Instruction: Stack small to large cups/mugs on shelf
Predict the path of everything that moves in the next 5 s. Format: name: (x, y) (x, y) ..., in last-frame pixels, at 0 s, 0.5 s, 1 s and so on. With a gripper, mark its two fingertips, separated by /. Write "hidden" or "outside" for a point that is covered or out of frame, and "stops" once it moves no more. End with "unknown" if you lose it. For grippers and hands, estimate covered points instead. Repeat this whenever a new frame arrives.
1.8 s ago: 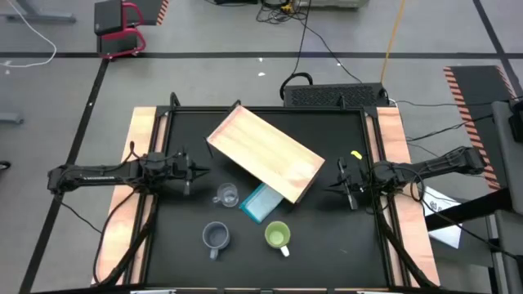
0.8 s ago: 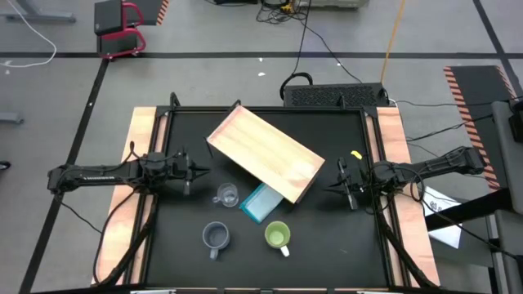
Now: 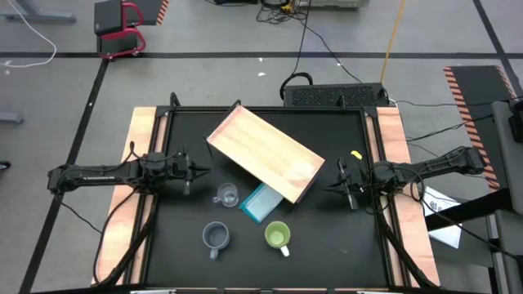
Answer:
right gripper: (324, 188)/(324, 189) (324, 188)/(324, 189) (324, 188)/(324, 189) (324, 188)/(324, 189) (324, 188)/(324, 189) (324, 188)/(324, 189) (324, 190)/(324, 191) (323, 198)/(324, 200) (323, 206)/(324, 208) (320, 219)/(320, 220) (319, 229)/(319, 230)

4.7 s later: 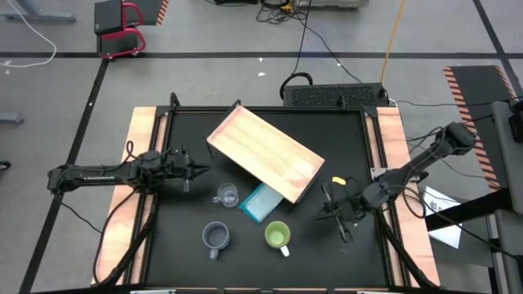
right gripper: (315, 218)/(315, 220) (321, 236)/(322, 238) (312, 247)/(312, 248) (299, 247)/(299, 248) (286, 244)/(286, 245) (275, 244)/(276, 245) (273, 245)/(274, 248) (275, 246)/(277, 252) (272, 246)/(277, 255) (271, 238)/(277, 249) (271, 238)/(277, 250)

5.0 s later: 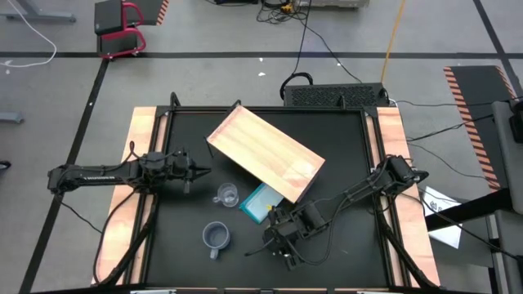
green mug with white handle: hidden hidden hidden hidden hidden hidden hidden hidden (264, 218) (262, 208) (261, 198)
right gripper: (271, 238)/(277, 250) (271, 238)/(277, 250) (272, 239)/(277, 250) (272, 240)/(277, 250) (273, 241)/(276, 248) (274, 242)/(276, 247) (271, 239)/(273, 244) (267, 236)/(269, 240) (264, 225)/(266, 229) (263, 215)/(264, 219) (262, 205)/(263, 209)

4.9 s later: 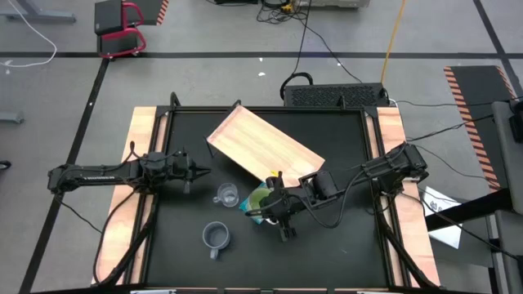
green mug with white handle: (261, 203) (259, 176) (264, 158) (263, 138) (277, 129) (286, 125) (289, 125) (277, 126) (270, 128) (271, 132) (269, 137)
right gripper: (262, 211)/(264, 215) (260, 184)/(261, 188) (265, 164)/(265, 169) (265, 144)/(265, 148) (278, 134)/(278, 138) (287, 131)/(286, 135) (290, 131)/(289, 135) (277, 131)/(277, 135) (270, 133)/(269, 137) (272, 137)/(272, 141) (270, 142)/(270, 146)

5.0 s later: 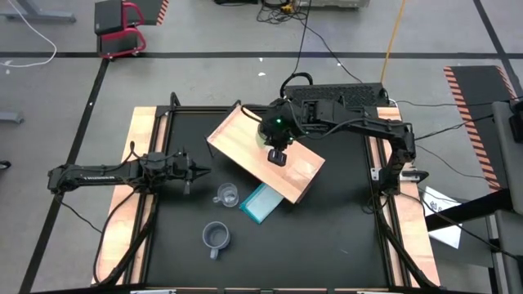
right gripper: (270, 142)/(270, 146) (270, 148)/(270, 152) (270, 149)/(270, 154) (270, 148)/(269, 155) (268, 145)/(267, 157) (264, 144)/(263, 155) (260, 142)/(259, 153) (259, 142)/(258, 152) (271, 148)/(270, 154) (291, 158)/(291, 160) (309, 167)/(309, 169)

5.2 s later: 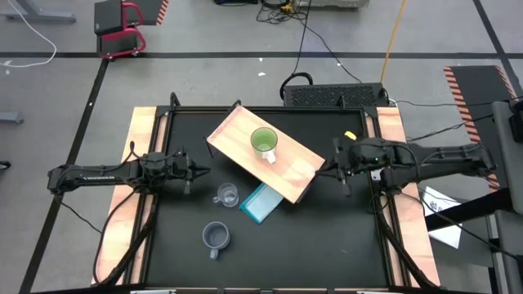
left gripper: (211, 169)/(211, 171) (211, 169)/(211, 171) (211, 169)/(211, 171) (211, 169)/(211, 171) (211, 169)/(211, 171) (211, 169)/(211, 171) (211, 169)/(211, 171) (210, 166)/(210, 167) (206, 155)/(206, 157) (215, 148)/(215, 150) (228, 145)/(228, 148)
right gripper: (315, 171)/(315, 174) (319, 183)/(319, 185) (320, 185)/(320, 186) (322, 186)/(322, 188) (324, 189)/(324, 190) (326, 191)/(326, 193) stops

